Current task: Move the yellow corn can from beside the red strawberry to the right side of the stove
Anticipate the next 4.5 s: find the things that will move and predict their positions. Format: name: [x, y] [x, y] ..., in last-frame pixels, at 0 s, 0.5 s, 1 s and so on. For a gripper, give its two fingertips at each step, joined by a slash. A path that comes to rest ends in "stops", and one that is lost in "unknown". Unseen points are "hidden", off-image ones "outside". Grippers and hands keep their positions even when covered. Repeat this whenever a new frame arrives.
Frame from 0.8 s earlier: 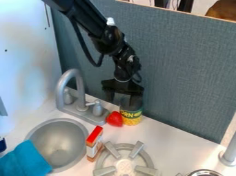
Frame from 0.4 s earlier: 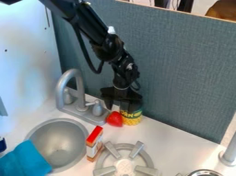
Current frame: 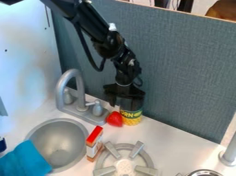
yellow corn can: [131, 111] [131, 110] [132, 110] [144, 115] [156, 119] [169, 124] [184, 129] [190, 136] [196, 147] [201, 155]
robot gripper: [113, 107]/[133, 110] [114, 105]/[134, 109] [116, 103]/[136, 108] [129, 108]/[148, 113] [142, 113]/[160, 118] [157, 117]/[175, 123] [171, 121]/[191, 128] [177, 127]/[197, 136] [183, 137]/[204, 148] [188, 145]/[209, 157]

